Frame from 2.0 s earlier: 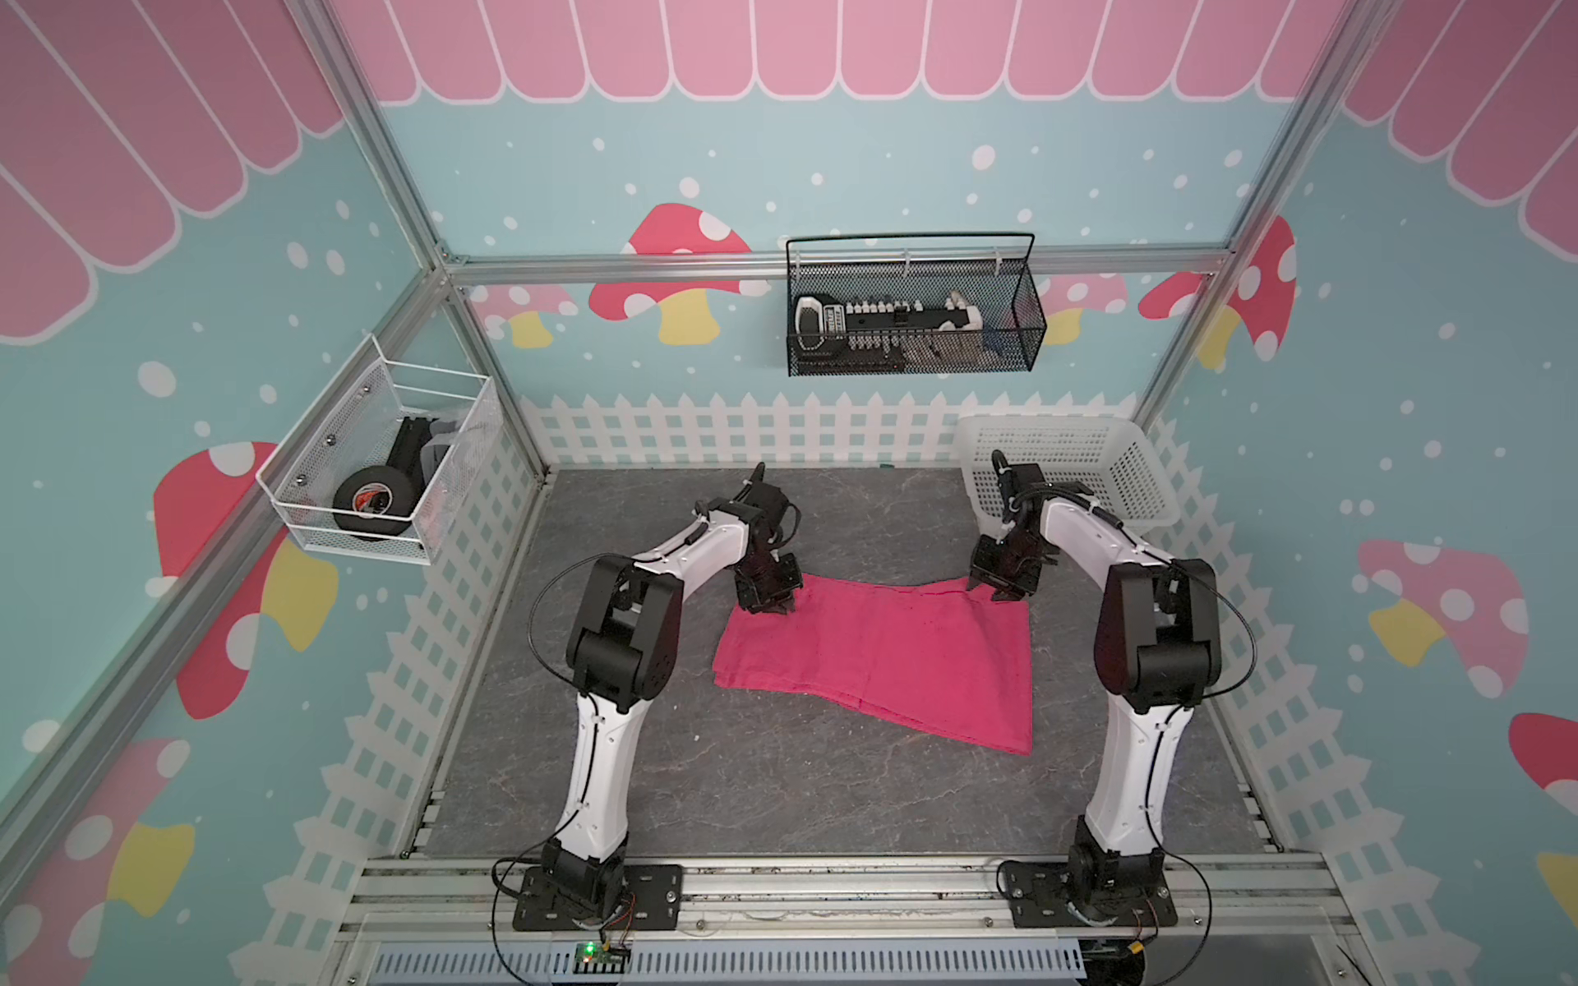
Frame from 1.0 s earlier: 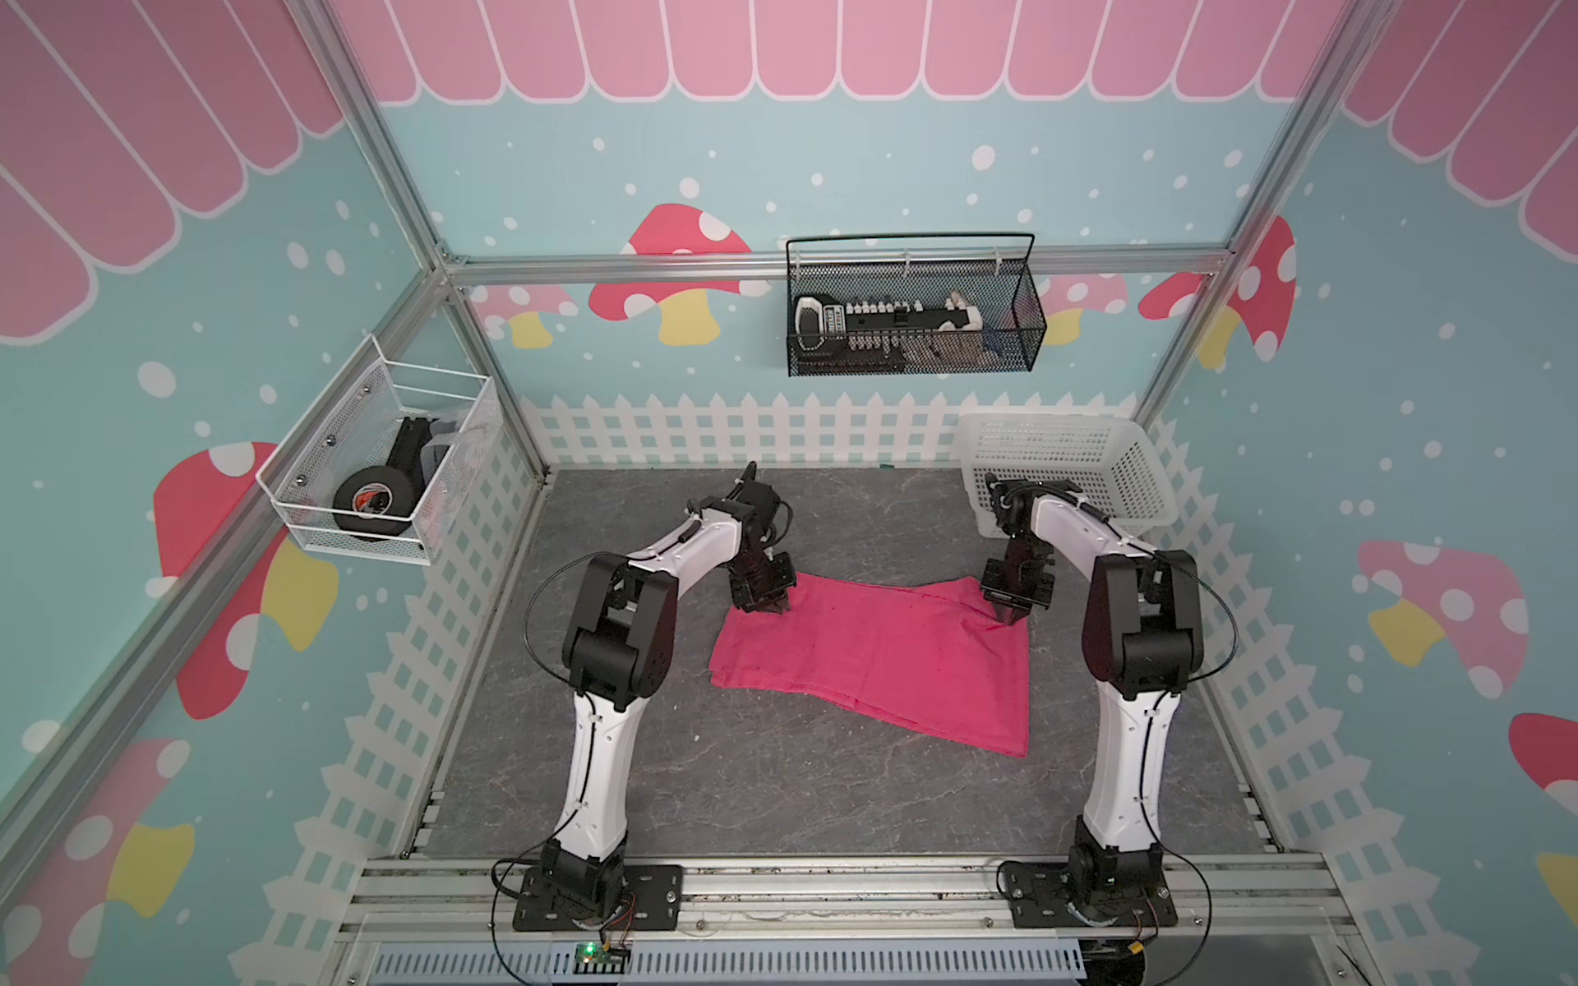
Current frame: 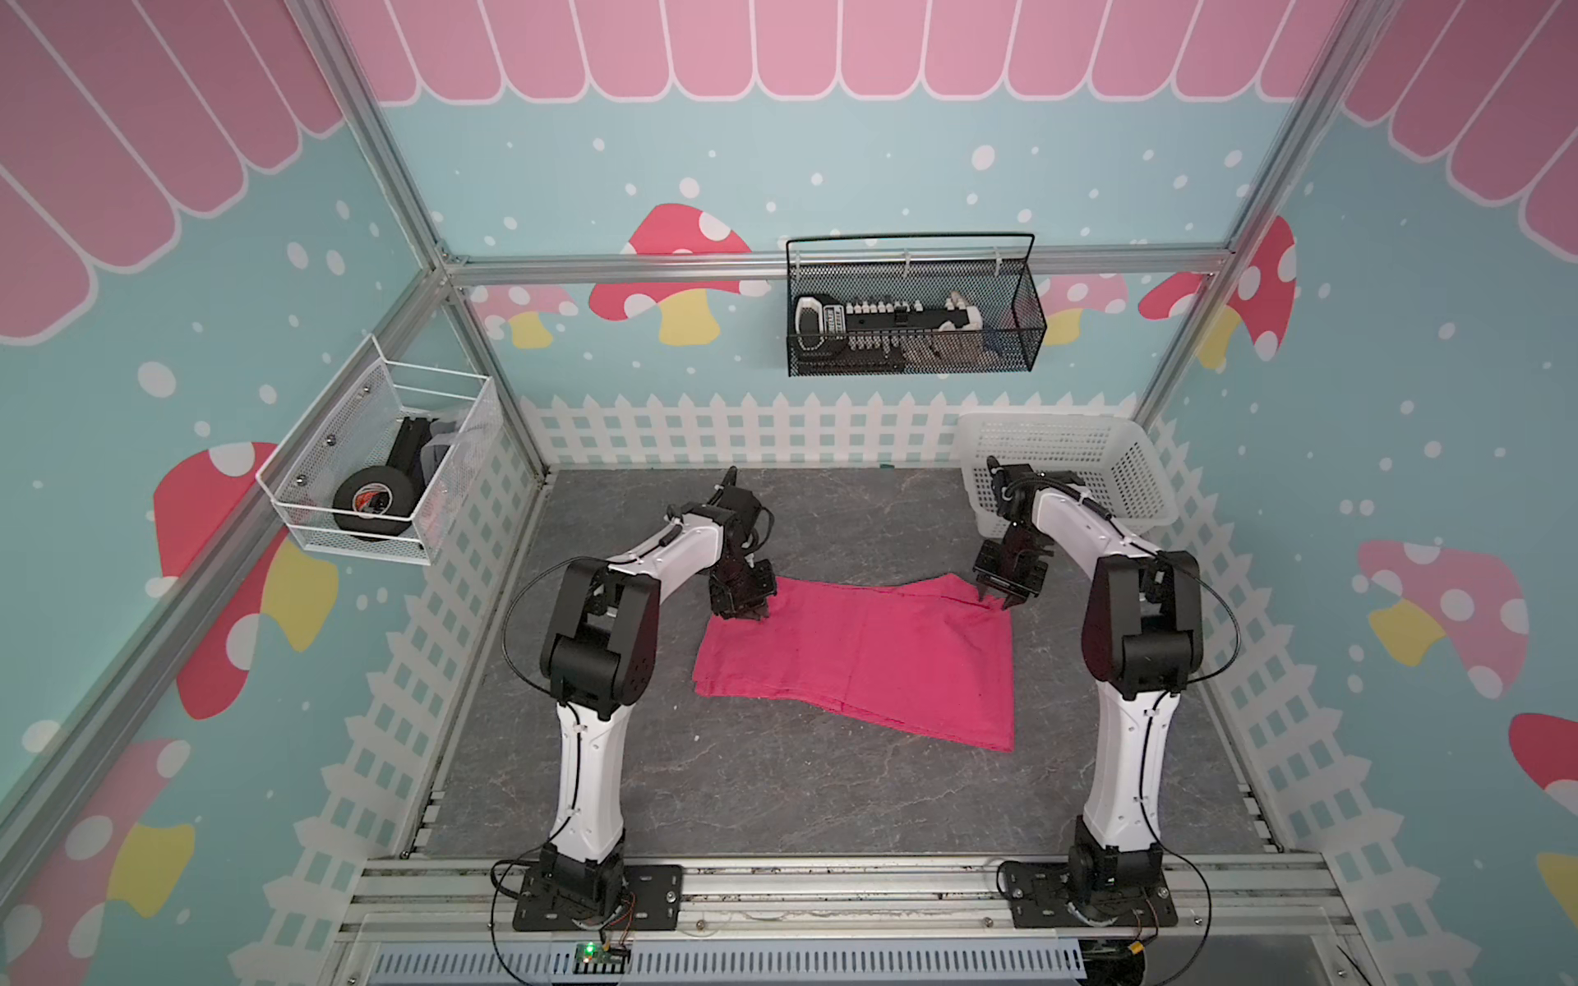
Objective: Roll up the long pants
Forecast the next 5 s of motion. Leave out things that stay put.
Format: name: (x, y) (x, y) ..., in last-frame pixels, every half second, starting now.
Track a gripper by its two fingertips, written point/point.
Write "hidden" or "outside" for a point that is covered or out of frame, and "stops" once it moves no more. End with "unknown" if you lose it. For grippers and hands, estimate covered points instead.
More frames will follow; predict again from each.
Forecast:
pink long pants: (870, 653) (870, 653) (870, 653) (870, 653) (870, 653) (870, 653) (878, 648) (846, 611) (825, 606) stops
robot's left gripper: (762, 617)/(767, 615) (762, 618)/(767, 616) (758, 623)/(763, 621) (739, 620)/(744, 619) (751, 605)/(755, 604) (774, 673)/(777, 672) (784, 641)/(787, 640) (806, 534)/(810, 533) (783, 483)/(786, 481) (668, 485)/(671, 482) (662, 605)/(666, 602)
robot's right gripper: (982, 599)/(1002, 607) (975, 611)/(986, 615) (997, 604)/(998, 604) (995, 596)/(1018, 601) (1004, 592)/(1030, 599) (1004, 637)/(1005, 638) (972, 653)/(973, 653) (900, 676)/(900, 676) (826, 697)/(833, 695) (844, 709)/(862, 679) (848, 747)/(851, 712)

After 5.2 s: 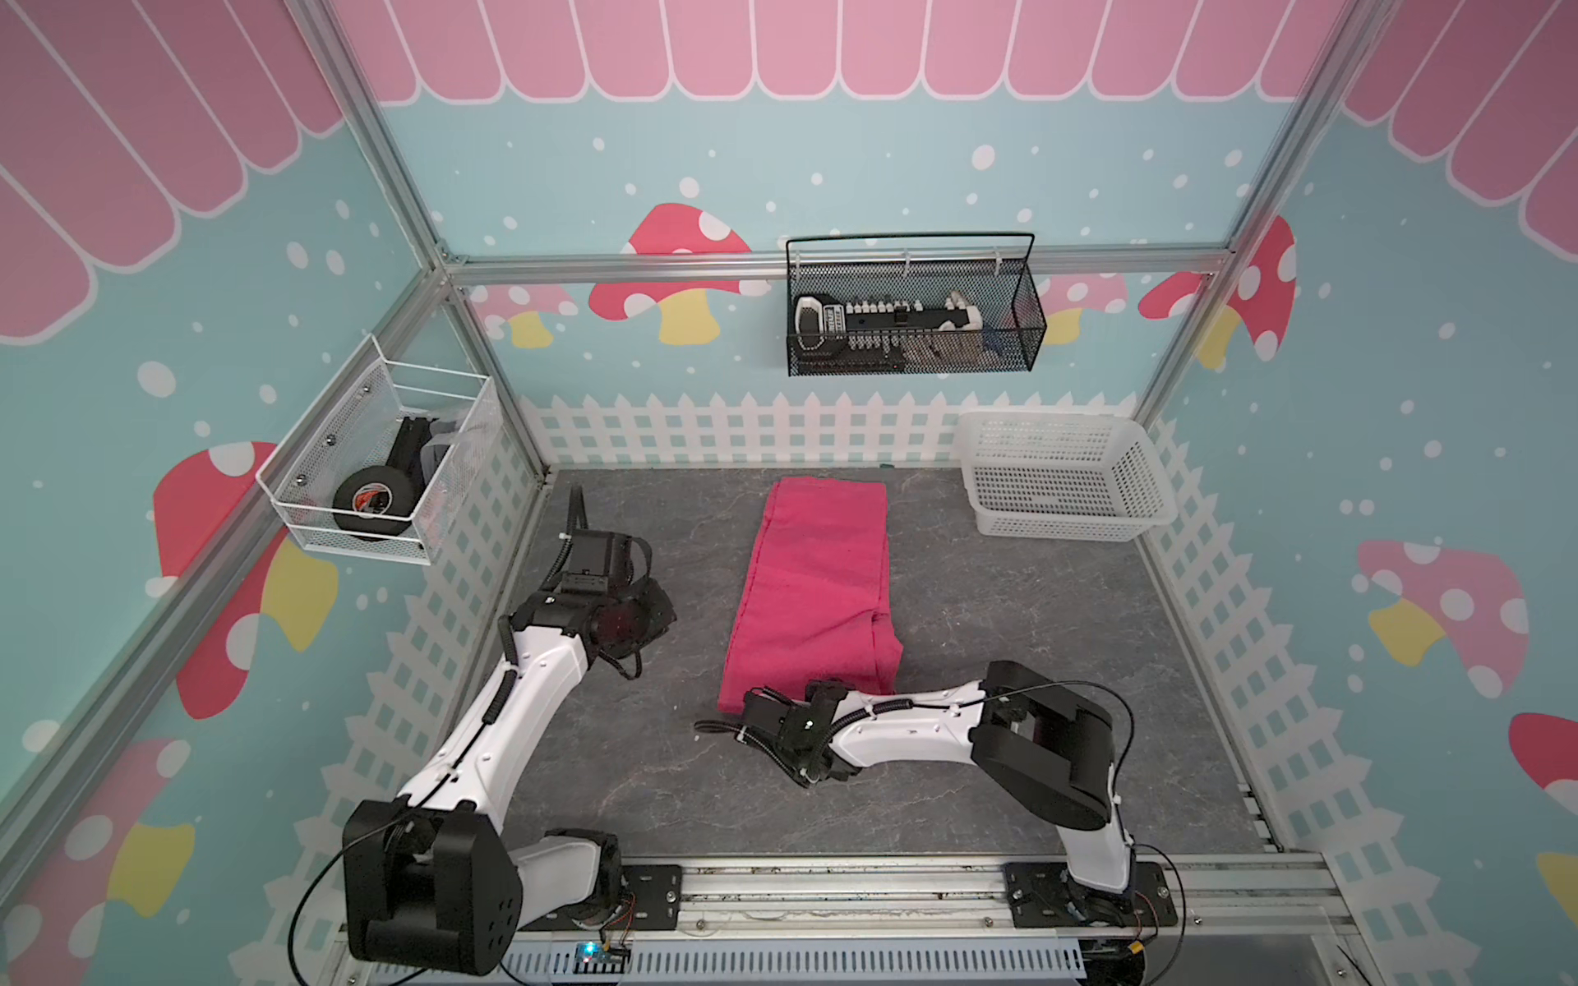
pink long pants: (814, 604) (806, 592) (796, 617) (785, 643) (780, 657) (781, 656) (786, 653) (805, 631) (809, 631) (808, 619) (803, 609)
robot's left gripper: (661, 619)/(665, 616) (636, 634)/(640, 631) (631, 632)/(636, 629) (634, 641)/(639, 639) (670, 699)/(672, 698) (674, 682)/(676, 681) (699, 672)/(699, 672) (714, 643)/(714, 643) stops
robot's right gripper: (836, 716)/(838, 686) (820, 700)/(820, 699) (756, 798)/(756, 797) (752, 744)/(753, 743) (754, 741)/(754, 741) (757, 733)/(758, 733) (749, 730)/(771, 719) (758, 780)/(781, 726) (720, 812)/(734, 775) (777, 723)/(782, 694) (794, 698)/(795, 695)

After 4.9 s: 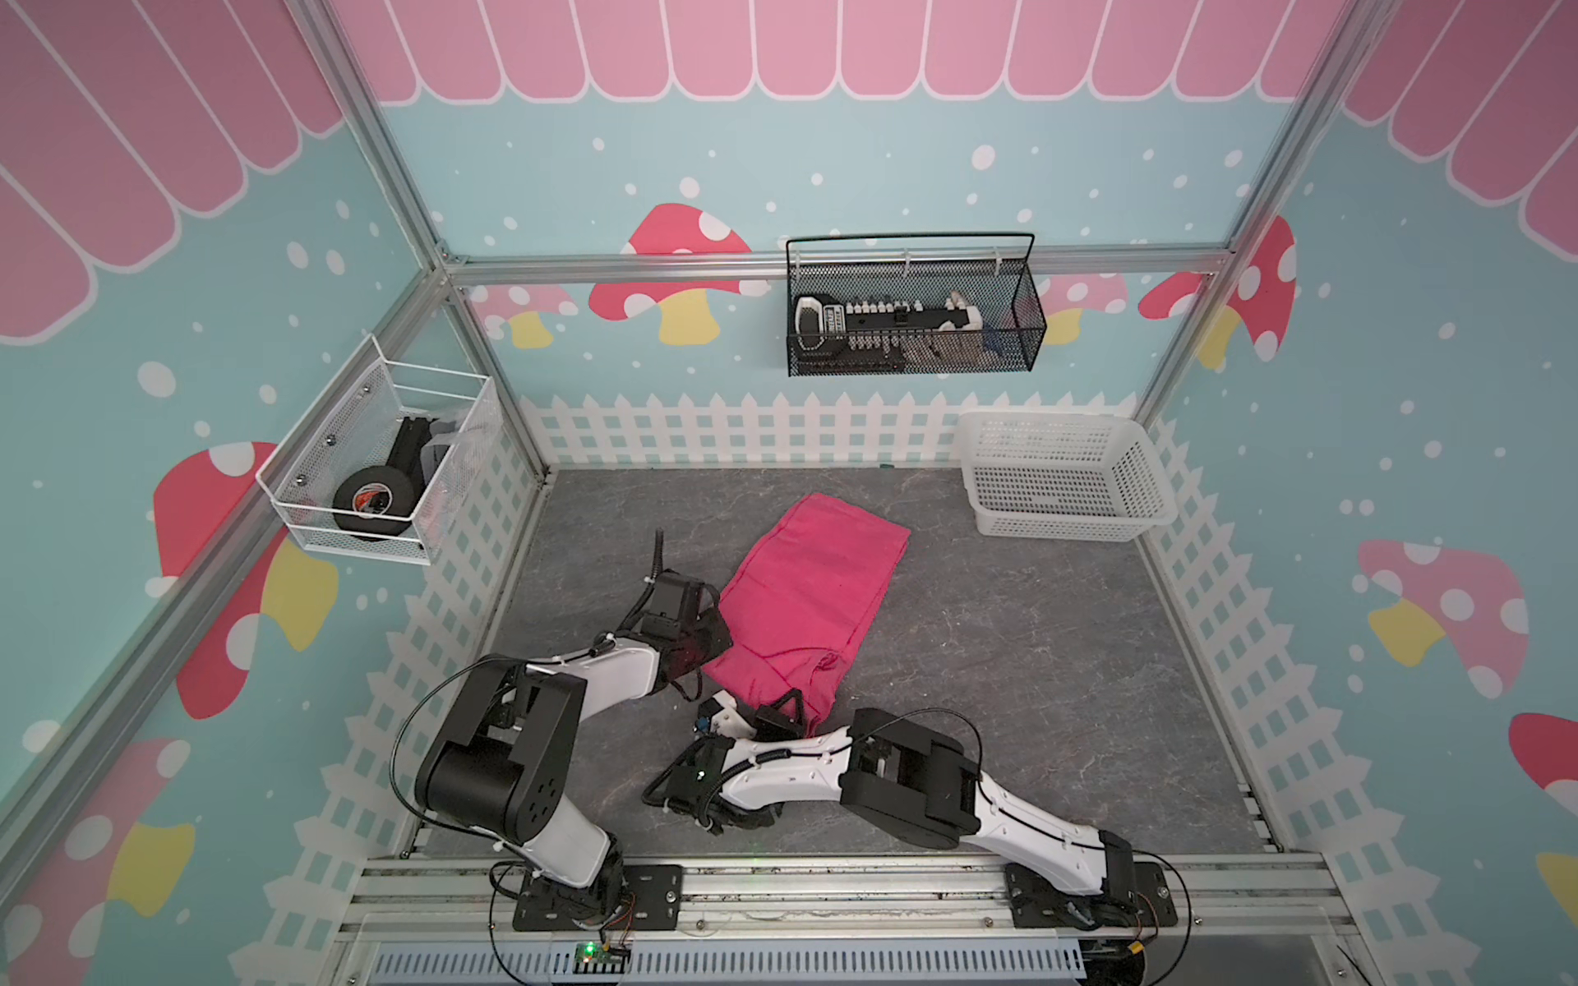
pink long pants: (806, 606) (792, 619) (762, 658) (767, 652) (771, 646) (780, 641) (801, 628) (814, 621) (816, 623) (803, 612) (781, 606)
robot's left gripper: (721, 636)/(721, 636) (615, 589)/(622, 584) (605, 623)/(611, 619) (608, 644)/(615, 639) (651, 671)/(656, 668) (695, 669)/(695, 669) (723, 648)/(723, 648) (732, 638)/(732, 638) (732, 638)/(732, 638) (735, 639)/(735, 639) (641, 597)/(648, 592)
robot's right gripper: (794, 697)/(795, 694) (770, 727)/(772, 722) (758, 755)/(761, 751) (773, 738)/(776, 736) (779, 730)/(783, 729) (779, 728)/(782, 727) (797, 695)/(826, 681) (779, 775)/(801, 729) (778, 760)/(784, 726) (819, 682)/(820, 672) (813, 683)/(814, 679)

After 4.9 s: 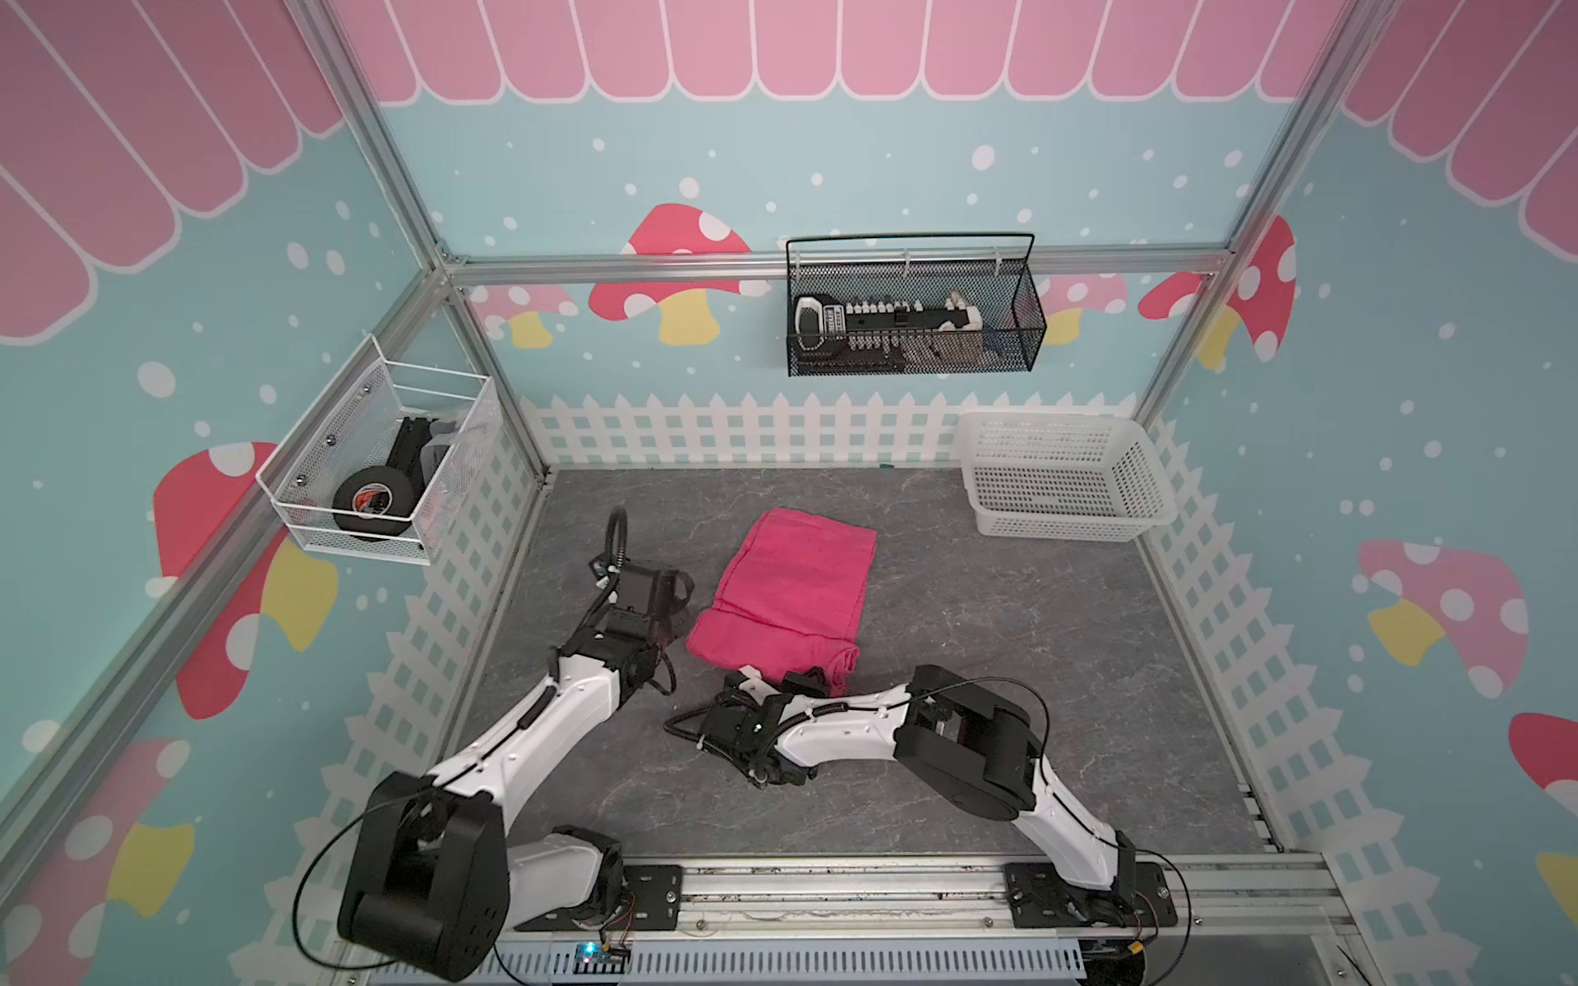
pink long pants: (786, 599) (747, 651) (755, 650) (780, 635) (800, 631) (827, 631) (826, 633) (829, 633) (837, 628) stops
robot's left gripper: (658, 613)/(666, 608) (609, 615)/(617, 609) (604, 640)/(612, 635) (672, 639)/(679, 635) (718, 608)/(725, 604) (755, 587)/(761, 585) (755, 576)/(762, 573) (761, 579)/(767, 577) (792, 582)/(797, 580) (803, 577)/(807, 575) (802, 576)/(806, 574)
robot's right gripper: (816, 678)/(817, 675) (775, 721)/(777, 717) (780, 706)/(782, 704) (786, 688)/(788, 688) (788, 686)/(803, 682) (817, 662)/(840, 648) (809, 667)/(832, 657) (820, 662)/(822, 661) (826, 661)/(849, 652) (802, 705)/(837, 667) (791, 758)/(806, 717)

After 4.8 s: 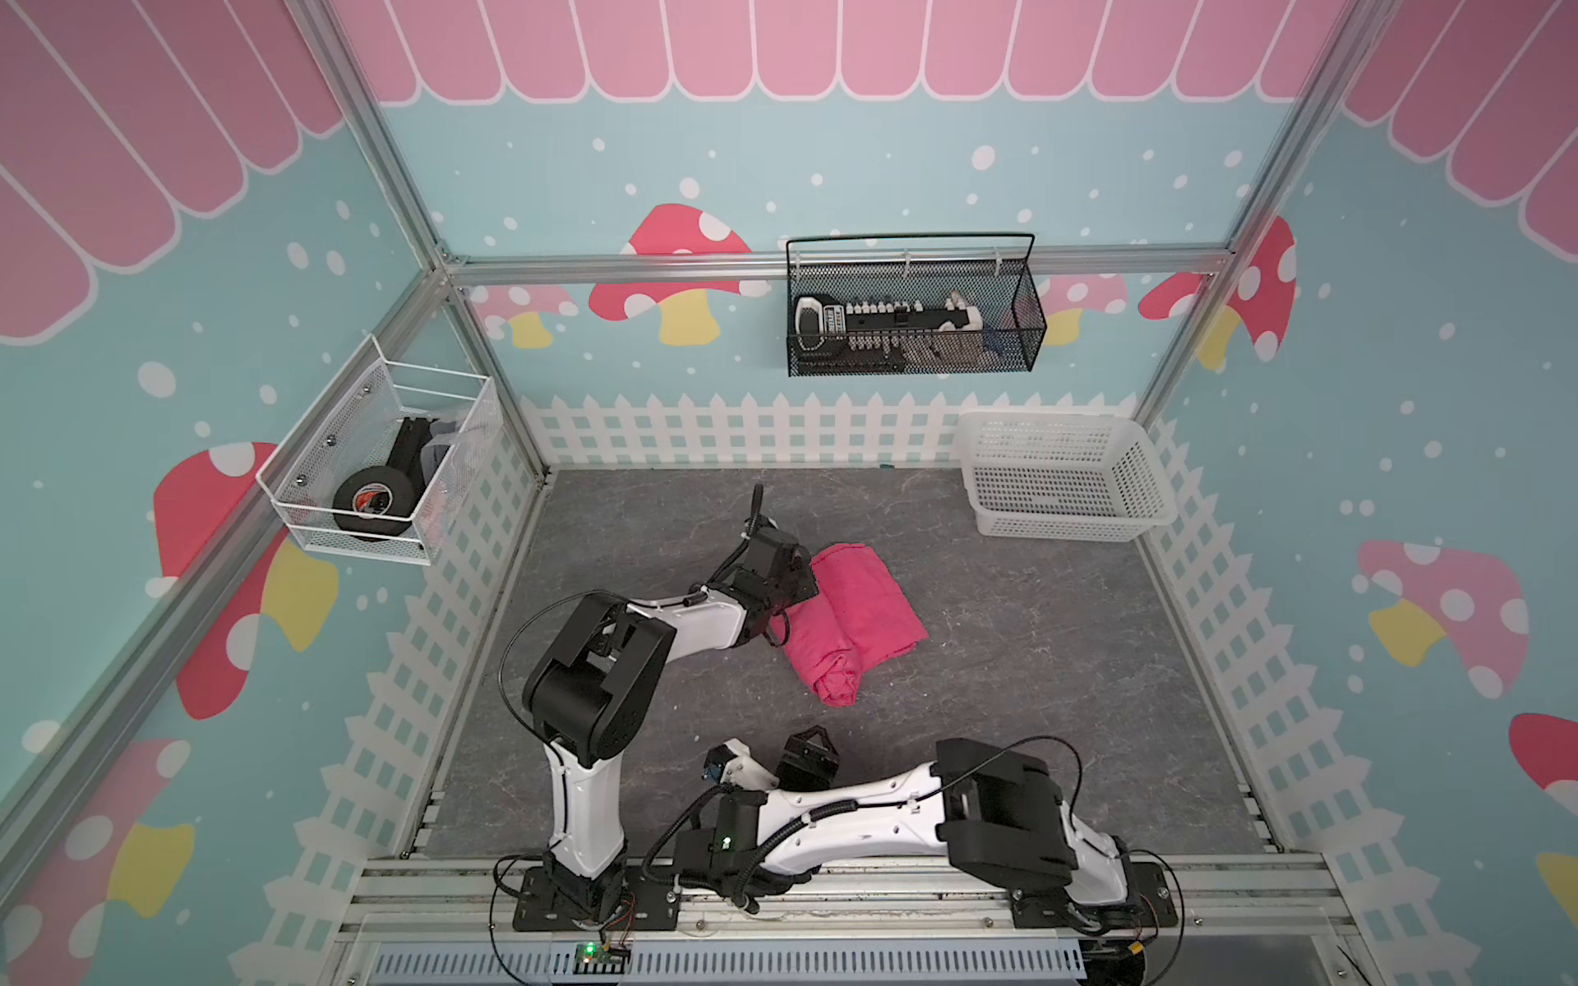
pink long pants: (846, 621) (846, 621) (848, 611) (857, 609) (810, 685) (816, 693) (838, 695) (855, 703) (864, 709) (870, 715) (877, 716)
robot's left gripper: (803, 575)/(807, 574) (800, 577)/(804, 576) (799, 577)/(802, 576) (726, 567)/(730, 564) (640, 549)/(645, 545) (667, 583)/(672, 580) (740, 614)/(746, 613) (815, 620)/(820, 619) (839, 629)/(844, 628) (853, 635)/(858, 635) (876, 643)/(880, 642)
robot's right gripper: (802, 775)/(820, 728) (782, 719)/(789, 683) (827, 664)/(833, 639) (853, 665)/(857, 652) (829, 726)/(840, 710) (827, 738)/(838, 732) (857, 733)/(866, 733) (871, 733)/(879, 735) (878, 731)/(885, 733) (882, 729)/(890, 733) (893, 717)/(919, 723)

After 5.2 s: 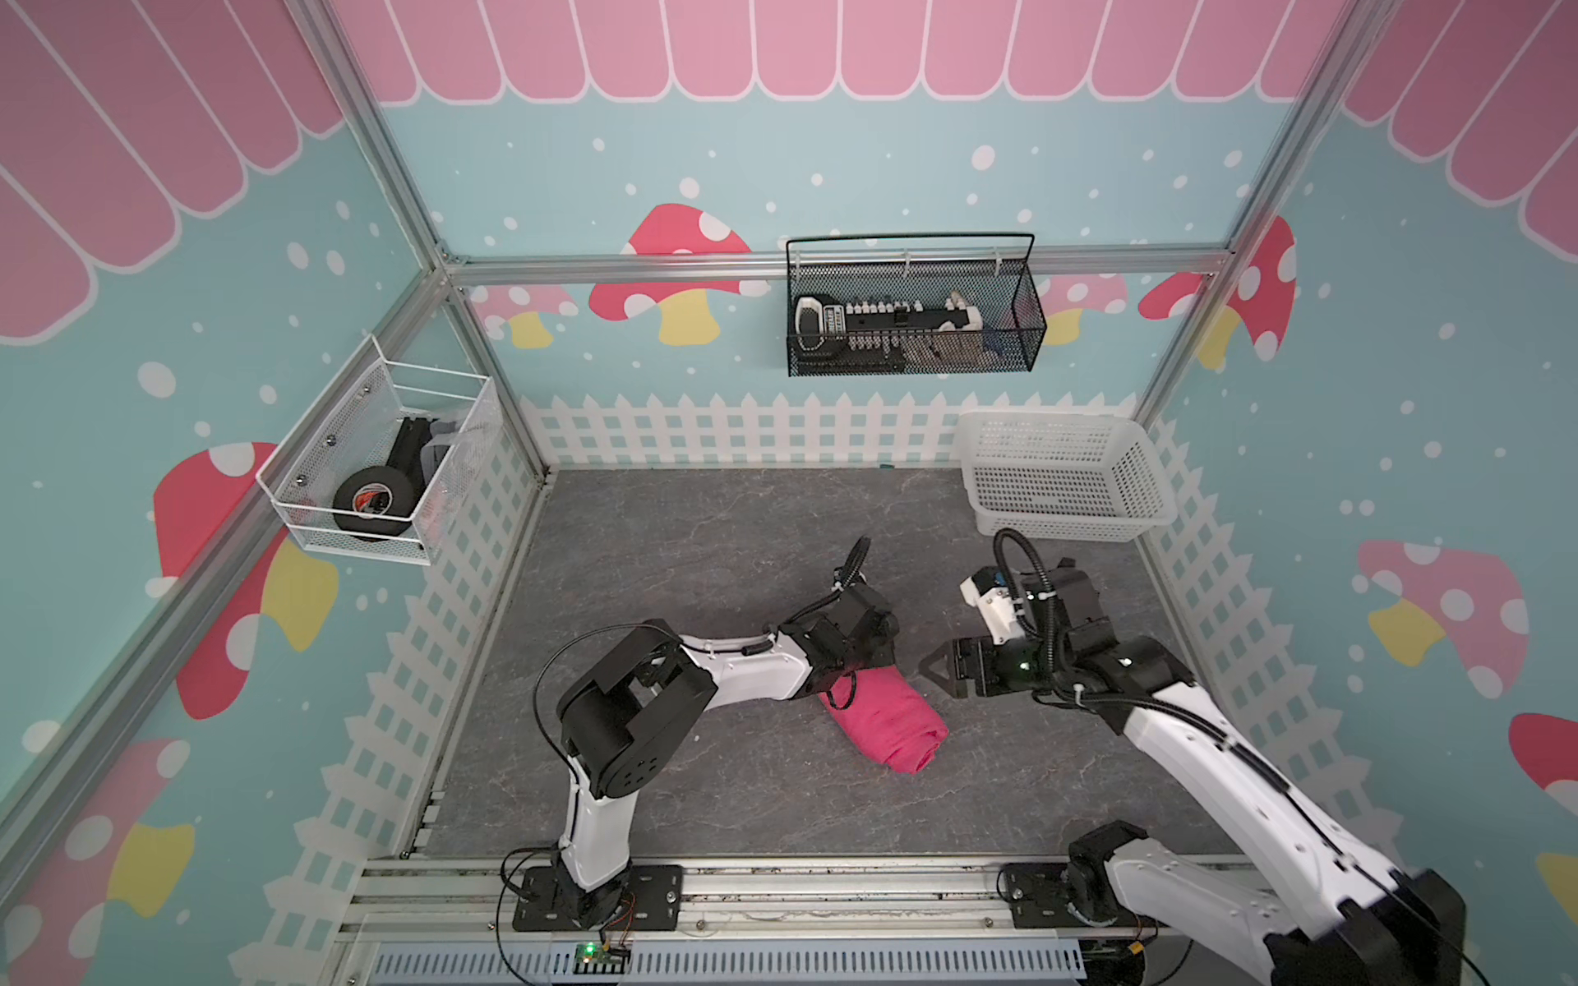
pink long pants: (880, 715) (880, 715) (881, 709) (883, 703) (878, 688) (841, 651) (991, 537) (1051, 458) (1023, 458) (1046, 472) (1036, 469)
robot's left gripper: (881, 640)/(885, 640) (883, 640)/(887, 639) (882, 639)/(886, 638) (884, 639)/(887, 638) (884, 633)/(887, 632) (738, 556)/(741, 554) (685, 605)/(688, 603) (680, 606)/(683, 605) (673, 590)/(675, 588) stops
robot's right gripper: (921, 667)/(964, 662) (900, 774)/(947, 724) (871, 774)/(906, 717) (864, 787)/(896, 730) (879, 727)/(904, 688) (879, 701)/(889, 689) (1012, 504)/(1025, 515) (1031, 465)/(1028, 476) (1013, 461)/(1011, 472) (1035, 477)/(1033, 488) (1043, 419)/(1039, 460)

